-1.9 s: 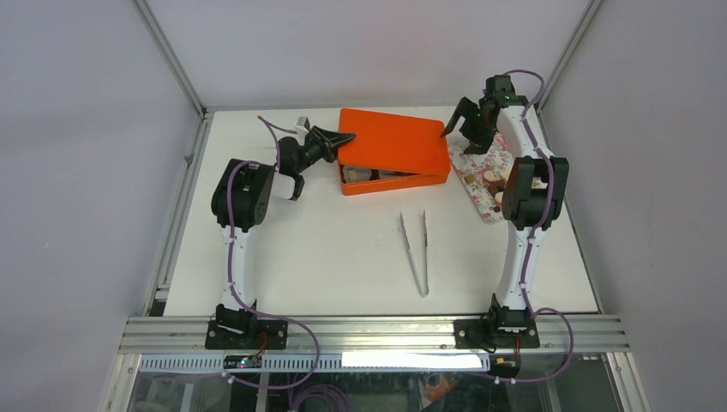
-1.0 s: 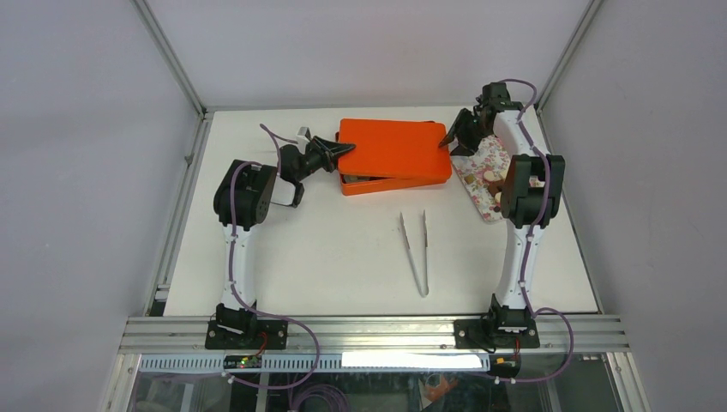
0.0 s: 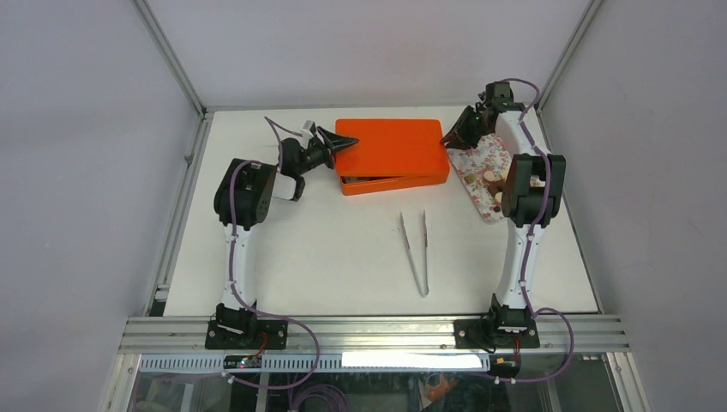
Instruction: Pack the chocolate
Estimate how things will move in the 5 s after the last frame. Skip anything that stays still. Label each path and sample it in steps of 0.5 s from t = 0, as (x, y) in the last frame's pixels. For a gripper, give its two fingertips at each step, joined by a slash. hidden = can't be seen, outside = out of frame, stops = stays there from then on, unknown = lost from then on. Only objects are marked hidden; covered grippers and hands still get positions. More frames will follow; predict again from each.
robot's left gripper: (360, 151)/(358, 140) (360, 155)/(361, 142) (361, 161)/(367, 147) (356, 166)/(366, 150) (353, 168)/(366, 152) (351, 170)/(366, 155) (349, 172)/(365, 156) (340, 174)/(358, 158) (327, 176)/(348, 160) (314, 179)/(337, 164) (317, 178)/(337, 166)
robot's right gripper: (441, 142)/(445, 146) (439, 138)/(443, 142) (438, 136)/(443, 141) (440, 139)/(447, 147) (440, 147)/(449, 156) (442, 147)/(451, 156) (441, 150)/(450, 159) (440, 150)/(449, 159) (440, 150)/(449, 158) (440, 150)/(449, 159) (444, 160)/(453, 168)

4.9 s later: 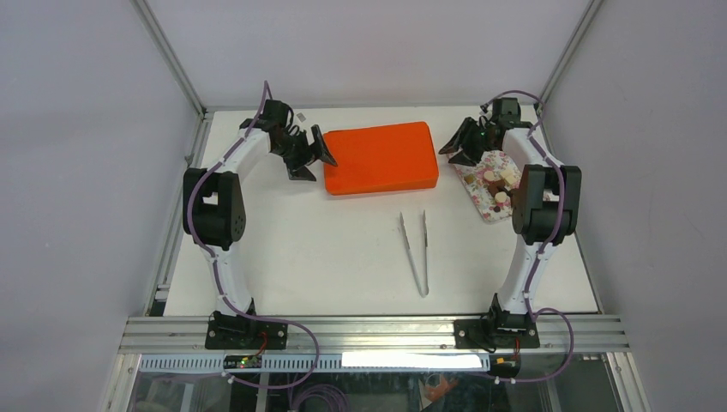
robot's left gripper: (316, 179)/(337, 165) (318, 177)/(338, 163) (318, 174)/(338, 159) (309, 173)/(329, 157) (311, 175)/(330, 158) (314, 172)/(330, 159) (318, 164)/(331, 153) (326, 154)/(336, 145) (330, 158)/(342, 147) (330, 160)/(343, 147) (330, 171)/(343, 158)
robot's right gripper: (440, 152)/(449, 160) (404, 184)/(415, 187) (363, 205)/(375, 206) (353, 193)/(365, 194) (356, 182)/(367, 184) (366, 172)/(379, 173) (424, 143)/(438, 149) (428, 145)/(444, 156) (425, 148)/(439, 158) (433, 148)/(437, 151) (434, 153)/(437, 156)

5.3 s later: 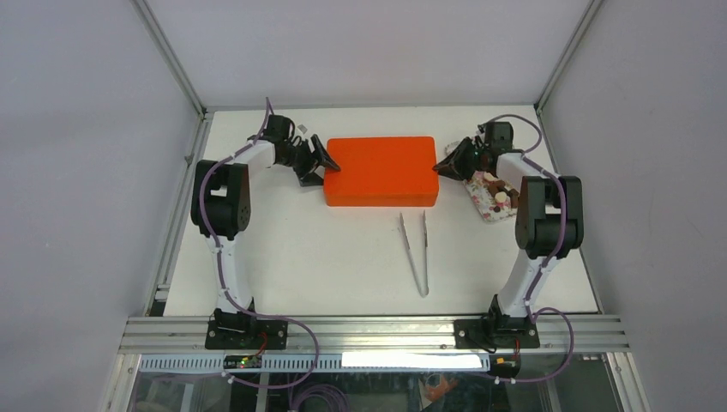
robot's left gripper: (327, 182)/(340, 169) (326, 185)/(341, 170) (320, 178)/(338, 164) (315, 174)/(335, 160) (315, 177)/(335, 163) (312, 166)/(333, 152) (314, 172)/(335, 158) (313, 174)/(334, 160) (313, 174)/(334, 160) (308, 166)/(331, 152) (255, 151)/(287, 138)
robot's right gripper: (434, 169)/(436, 172) (440, 160)/(455, 170) (436, 142)/(436, 142) (436, 145)/(436, 145) (437, 144)/(437, 144) (439, 177)/(439, 177) (438, 183)/(438, 183) (439, 158)/(439, 158) (438, 195)/(438, 195) (442, 144)/(458, 146) (467, 151)/(495, 157)

